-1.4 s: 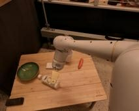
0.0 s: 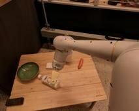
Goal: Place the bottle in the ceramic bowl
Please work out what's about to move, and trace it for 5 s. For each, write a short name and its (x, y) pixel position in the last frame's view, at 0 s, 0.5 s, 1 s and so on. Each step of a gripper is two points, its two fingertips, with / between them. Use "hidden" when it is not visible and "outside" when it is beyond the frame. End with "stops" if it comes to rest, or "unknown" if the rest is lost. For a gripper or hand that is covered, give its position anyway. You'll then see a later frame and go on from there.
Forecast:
robot's right gripper: (53, 84)/(55, 72) (53, 84)/(55, 72) (53, 84)/(55, 72) (52, 86)/(54, 73) (52, 87)/(54, 74) (52, 88)/(54, 73) (53, 88)/(54, 73) (54, 88)/(54, 73) stops

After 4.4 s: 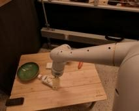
robot's right gripper: (54, 88)/(54, 74) (54, 89)/(54, 74) (54, 89)/(54, 74) (54, 89)/(53, 74) (53, 89)/(53, 74) (53, 89)/(52, 74) (53, 88)/(52, 74) (52, 88)/(51, 73) (52, 89)/(51, 74) (52, 89)/(50, 74) (51, 90)/(50, 75)

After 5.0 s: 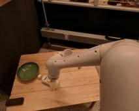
plastic bottle with white cap: (50, 82) (49, 81) (49, 81) (48, 81) (48, 81) (47, 81) (47, 81) (47, 81) (46, 80) stops
robot's right gripper: (51, 90)/(50, 75) (51, 90)/(50, 75) (51, 90)/(50, 76) (51, 91)/(50, 76) (50, 91)/(50, 77) (50, 91)/(50, 77) (50, 89)/(49, 78) (50, 87)/(49, 80) (49, 80)/(49, 79) (47, 79)/(47, 78) (48, 80)/(47, 76)

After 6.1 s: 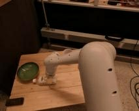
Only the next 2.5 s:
plastic bottle with white cap: (46, 81) (43, 79) (39, 75) (31, 65) (22, 58) (23, 60)
robot's right gripper: (48, 83)/(48, 77) (47, 79)/(47, 79) (42, 75)/(42, 74) (35, 65)/(35, 64) (26, 57)/(26, 56) (26, 59)/(26, 59)

